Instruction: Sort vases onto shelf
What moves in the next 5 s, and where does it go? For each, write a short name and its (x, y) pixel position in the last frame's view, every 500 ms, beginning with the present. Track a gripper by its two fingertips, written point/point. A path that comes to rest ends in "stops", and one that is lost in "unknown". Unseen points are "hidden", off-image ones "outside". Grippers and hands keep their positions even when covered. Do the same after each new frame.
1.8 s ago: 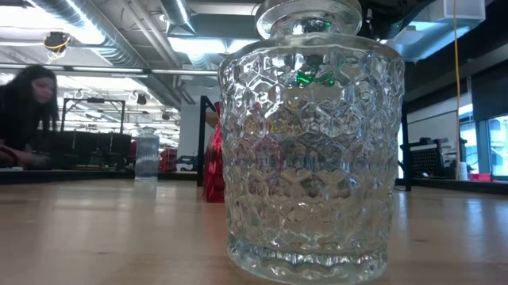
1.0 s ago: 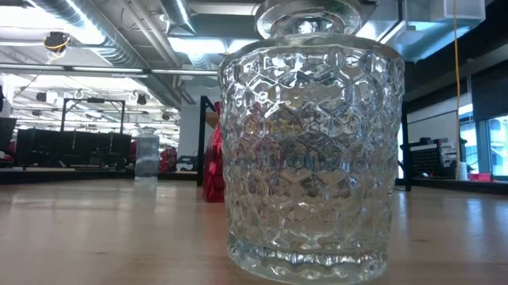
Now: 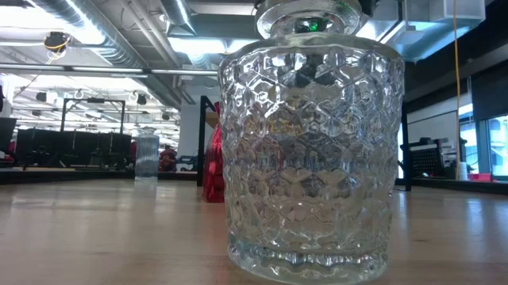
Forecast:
red glass vase: (225, 154) (225, 154) (225, 154) (225, 154) (225, 154) (225, 154) (252, 123) (286, 83) (314, 51) hidden hidden
robot's right gripper: (289, 92)/(289, 92) (289, 92)/(289, 92) (296, 92)/(296, 92) (265, 13)/(266, 15) (211, 35)/(231, 76) (197, 97)/(223, 123) (200, 117)/(209, 125) (225, 60)/(235, 67) (334, 32)/(343, 35) (329, 64)/(334, 66) (315, 84)/(318, 86)

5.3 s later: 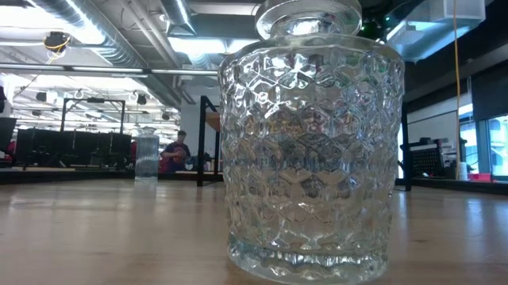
robot's right gripper: (306, 90)/(309, 91) (308, 94)/(314, 96) (306, 92)/(311, 95) (306, 91)/(312, 94) (312, 40)/(317, 53) outside outside outside outside outside outside

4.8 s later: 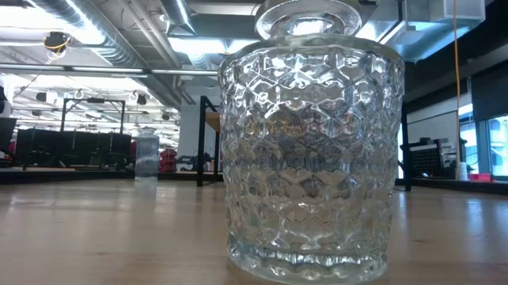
red glass vase: hidden (348, 62) (320, 71) (310, 79) (310, 82) stops
robot's left gripper: outside outside outside outside outside outside outside outside outside (162, 34)/(161, 31) (162, 34)/(161, 31)
robot's right gripper: outside outside (309, 13)/(310, 18) (319, 37)/(321, 41) (311, 62)/(313, 64) (313, 62)/(317, 67) (312, 63)/(318, 69) (313, 42)/(320, 51) outside outside outside

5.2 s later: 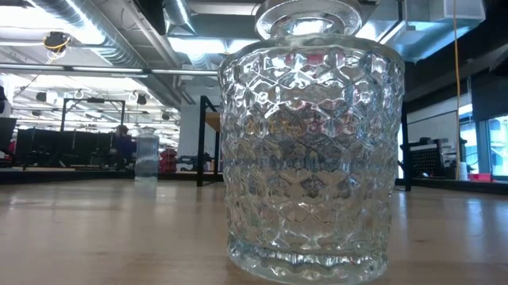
robot's left gripper: (163, 34)/(162, 31) (163, 34)/(162, 31) (163, 33)/(162, 31) (168, 31)/(168, 28) (168, 30)/(168, 26) (169, 30)/(168, 27) (169, 30)/(169, 27) (169, 30)/(169, 27) (173, 29)/(172, 25) stops
robot's right gripper: outside outside outside outside outside/(501, 71) outside outside outside outside (469, 77)/(460, 87) (417, 113)/(459, 132)

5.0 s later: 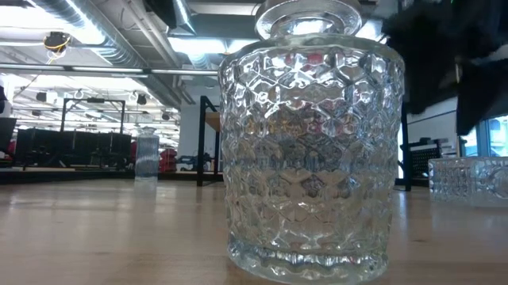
clear cut-glass vase: (478, 181) (486, 182) (496, 183) (506, 184) (506, 184) (485, 140) hidden hidden hidden hidden hidden
robot's left gripper: (173, 28)/(173, 24) (170, 26)/(169, 22) (171, 22)/(169, 18) (171, 20)/(169, 16) (169, 20)/(167, 15) (164, 17)/(161, 12) (168, 14)/(165, 9) (168, 8)/(165, 2) outside outside outside
robot's right gripper: (417, 113)/(459, 132) (431, 147)/(494, 160) (491, 124)/outside outside outside (497, 173)/outside outside outside outside (504, 119)/outside outside

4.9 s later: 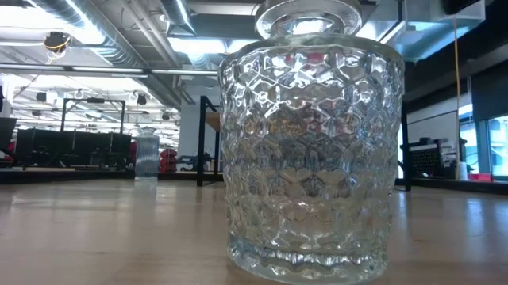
clear cut-glass vase: hidden hidden (506, 162) (424, 84) (373, 36) hidden hidden hidden hidden hidden hidden
robot's left gripper: outside outside outside outside (189, 4)/outside (189, 5)/outside stops
robot's right gripper: outside outside outside (357, 36)/(374, 50) (364, 48)/(379, 52) (344, 88)/(357, 91) (336, 113)/(350, 114) (337, 115)/(356, 115) (337, 114)/(358, 115) (334, 95)/(354, 99) (317, 68)/(334, 77)

